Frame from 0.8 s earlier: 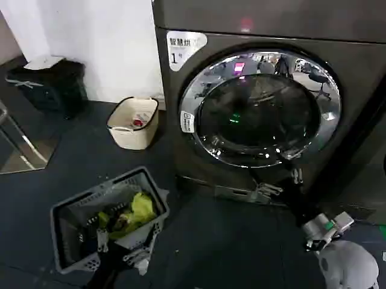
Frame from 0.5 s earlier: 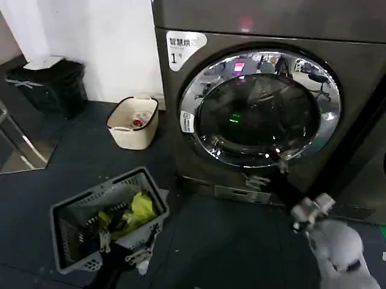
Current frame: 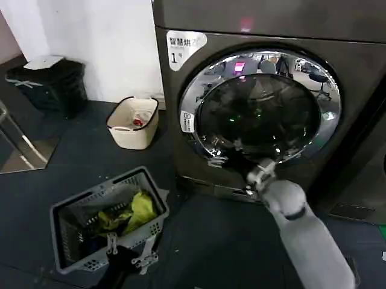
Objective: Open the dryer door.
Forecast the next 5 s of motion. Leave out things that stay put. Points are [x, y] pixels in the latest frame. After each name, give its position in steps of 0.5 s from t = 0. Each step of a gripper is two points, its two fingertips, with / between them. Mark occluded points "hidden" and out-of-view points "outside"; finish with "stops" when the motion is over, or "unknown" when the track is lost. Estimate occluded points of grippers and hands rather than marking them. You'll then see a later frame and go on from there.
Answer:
round chrome-rimmed dryer door: [260, 109] [260, 109] [260, 109] [259, 114] [261, 127] [270, 144] [274, 152] [311, 182] [352, 183] [382, 178] [385, 175]
left gripper: [116, 224]/[163, 232] [113, 222]/[160, 229] [109, 216]/[157, 222] [110, 204]/[148, 220] [124, 164]/[145, 178] [171, 142]/[186, 160] [219, 141]/[232, 170] [265, 165]/[276, 192] [321, 176]/[338, 210] [351, 177]/[372, 212] [347, 169]/[367, 200]
right gripper: [198, 150]/[226, 134] [180, 140]/[203, 122] [172, 139]/[197, 120] [176, 159]/[198, 132] [190, 197]/[206, 164] [210, 228]/[230, 188] [300, 204]/[330, 167] outside outside outside outside

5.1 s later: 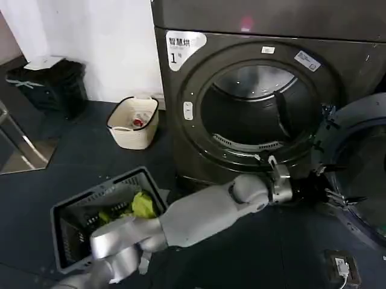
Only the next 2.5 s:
left gripper: [346, 168]/[367, 199] [344, 151]/[383, 187] [288, 163]/[312, 193] [229, 176]/[244, 203] [169, 189]/[178, 214] [121, 200]/[125, 223]

